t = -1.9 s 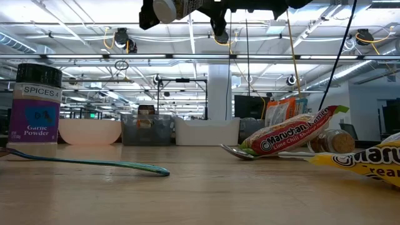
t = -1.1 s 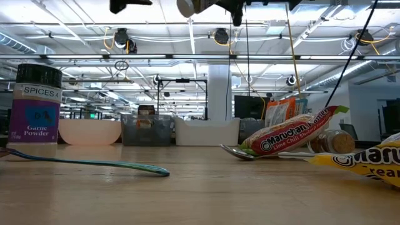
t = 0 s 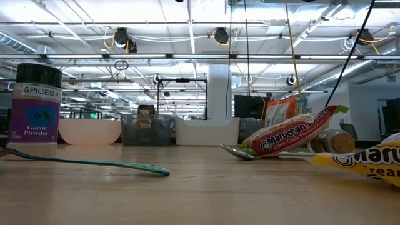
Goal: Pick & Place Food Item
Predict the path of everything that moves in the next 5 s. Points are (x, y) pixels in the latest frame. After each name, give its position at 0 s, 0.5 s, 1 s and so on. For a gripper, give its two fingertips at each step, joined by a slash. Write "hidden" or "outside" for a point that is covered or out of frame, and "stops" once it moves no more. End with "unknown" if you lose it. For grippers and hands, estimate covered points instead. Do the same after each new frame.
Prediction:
robot's left gripper: outside outside outside outside outside outside outside outside (207, 1)/outside (214, 9)/outside (211, 12)/outside
robot's right gripper: outside outside outside outside outside outside outside outside outside outside/(211, 9) outside/(207, 8)

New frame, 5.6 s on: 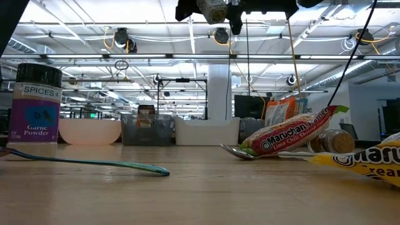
robot's left gripper: (212, 12)/outside (209, 12)/outside (207, 13)/outside (209, 8)/outside (213, 3)/outside (215, 2)/outside outside outside outside outside outside
robot's right gripper: outside/(207, 6) outside/(208, 14) outside/(208, 12) outside/(209, 23) outside/(209, 16) outside/(207, 10) outside/(207, 6) outside outside outside outside

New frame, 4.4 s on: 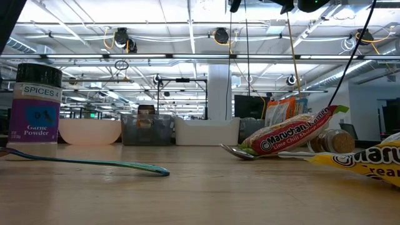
white-capped spice bottle: hidden hidden hidden hidden (203, 12) (210, 16) (215, 11) (218, 0) (219, 0) (222, 0) (225, 0)
robot's left gripper: outside outside outside (198, 2)/outside (210, 33)/(213, 18) (215, 31)/(218, 15) (225, 21)/(228, 5) outside outside outside outside
robot's right gripper: outside outside outside outside/(207, 8) outside/(212, 18) (222, 2)/(216, 28) outside/(214, 22) outside/(220, 7) outside outside outside

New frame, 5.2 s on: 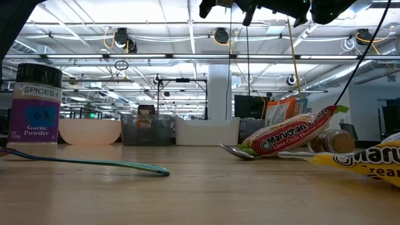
white-capped spice bottle: (225, 0) (228, 2) (231, 4) (227, 13) (224, 24) (224, 31) (227, 35) (235, 39) (234, 36) (231, 32) (231, 32)
robot's left gripper: outside outside (225, 3)/outside (225, 4)/outside (221, 17)/outside (223, 27)/(231, 10) (221, 31)/(229, 15) (215, 36)/(224, 19) (214, 42)/(223, 27) (214, 37)/(221, 22) (223, 27)/(229, 11)
robot's right gripper: outside outside outside (225, 1)/(225, 9) (220, 17)/(222, 22) (220, 26)/(223, 30) (222, 31)/(225, 33) (225, 32)/(229, 33) (224, 34)/(228, 35) (223, 27)/(227, 29) (223, 27)/(227, 29)

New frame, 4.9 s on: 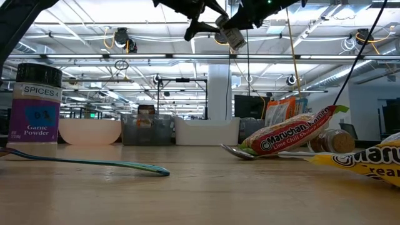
white-capped spice bottle: (231, 32) (232, 32) (232, 32) (230, 37) (227, 39) (222, 36) (225, 38) stops
robot's left gripper: (222, 28)/(228, 12) (224, 25)/(231, 9) (224, 27)/(231, 12) (221, 32)/(228, 20) (219, 34)/(227, 22) (221, 31)/(231, 14) (218, 35)/(226, 22) (217, 36)/(225, 23) (217, 36)/(226, 24) (217, 37)/(225, 26) (217, 37)/(226, 23)
robot's right gripper: (223, 28)/(227, 30) (223, 28)/(226, 30) (222, 30)/(226, 32) (218, 33)/(222, 36) (217, 32)/(221, 35) (216, 30)/(219, 33) (217, 32)/(221, 34) stops

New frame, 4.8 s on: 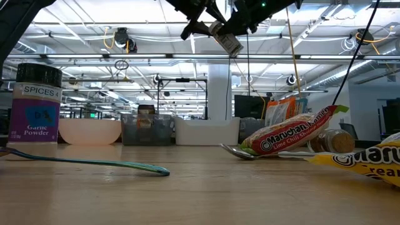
white-capped spice bottle: (226, 39) (226, 36) (226, 36) (227, 36) (227, 37) (214, 43) (198, 50) (181, 58) (166, 70) (152, 81) (144, 86)
robot's left gripper: (217, 36)/(225, 25) (217, 38)/(227, 23) (218, 36)/(228, 20) (219, 35)/(228, 21) (218, 36)/(226, 24) (217, 36)/(225, 25) (211, 42)/(219, 32) (187, 51)/(195, 43) (155, 60)/(163, 56) (149, 77)/(157, 74) (138, 80)/(148, 77)
robot's right gripper: (219, 32)/(223, 35) (218, 30)/(222, 32) (219, 30)/(222, 33) (219, 31)/(222, 33) (217, 30)/(221, 32) (216, 28)/(220, 31) (216, 28)/(220, 31) (220, 31)/(225, 34) (231, 34)/(237, 38) (235, 44)/(241, 51) (237, 42)/(243, 50)

